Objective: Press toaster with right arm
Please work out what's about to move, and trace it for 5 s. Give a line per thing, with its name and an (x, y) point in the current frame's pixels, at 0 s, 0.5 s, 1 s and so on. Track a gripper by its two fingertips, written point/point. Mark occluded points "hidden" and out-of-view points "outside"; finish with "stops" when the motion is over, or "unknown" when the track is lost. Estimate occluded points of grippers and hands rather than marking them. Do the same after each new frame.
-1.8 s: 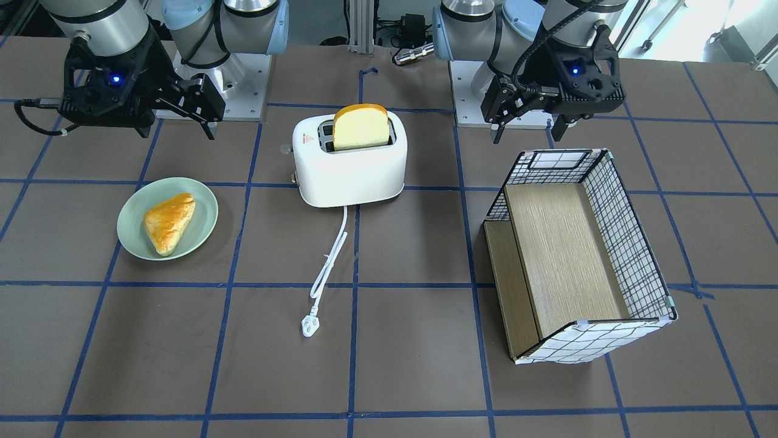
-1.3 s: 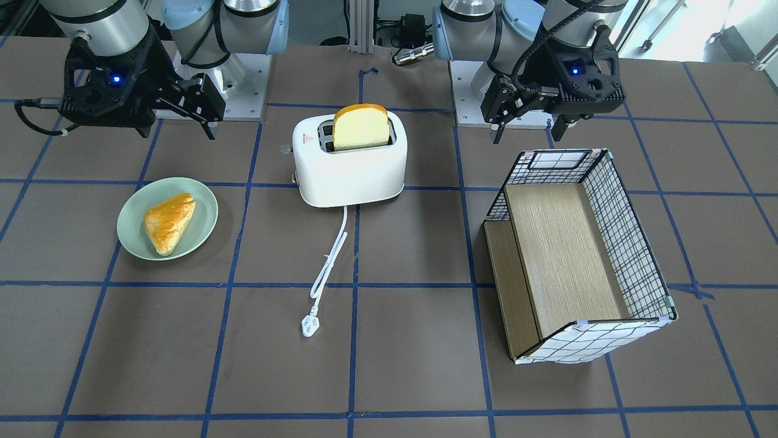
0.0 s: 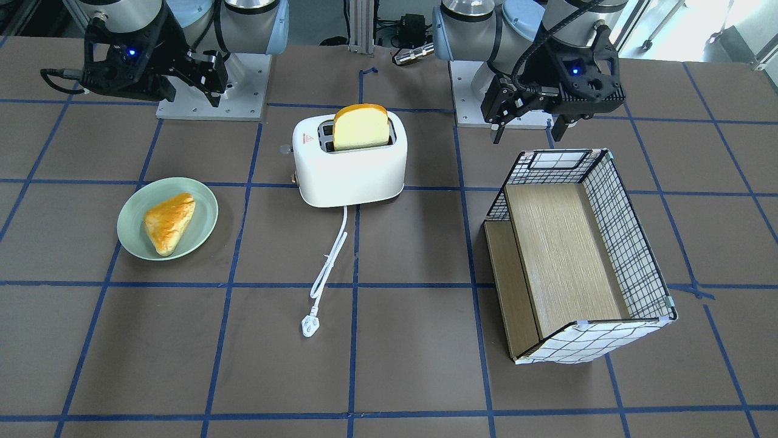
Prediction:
robot's right gripper: (218, 102)/(174, 97) (213, 87)/(211, 87) (242, 103)/(242, 103) (266, 117)/(266, 117) (280, 124)/(280, 124) (284, 137)/(284, 137) (284, 141)/(283, 141) (286, 143)/(286, 143) (286, 147)/(286, 147) (287, 151)/(286, 151) (287, 156)/(287, 156)

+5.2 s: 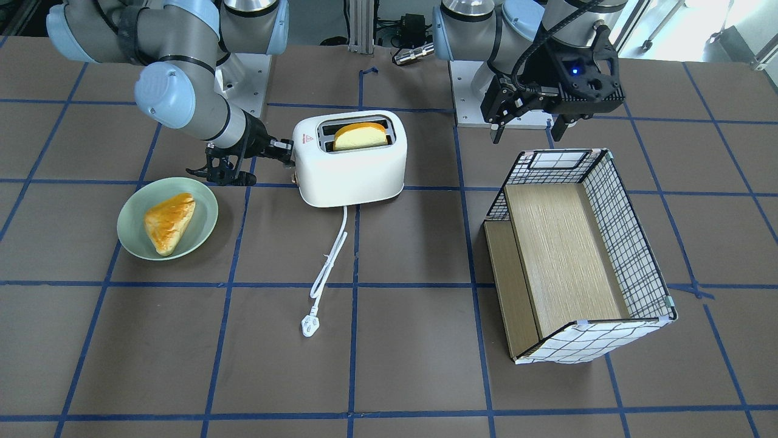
bread slice: (361, 148) (361, 140) (360, 131) stops
toaster lever: (291, 165) (288, 158) (286, 151) stops
robot's right gripper: (288, 158)/(288, 158) (288, 161)/(288, 161) (280, 165)/(280, 165) (262, 155)/(262, 155) (240, 144)/(238, 143) (225, 139)/(183, 138) (206, 135)/(140, 136) (206, 136)/(141, 134) (203, 136)/(136, 135) (202, 138)/(133, 142) (199, 146)/(131, 147)

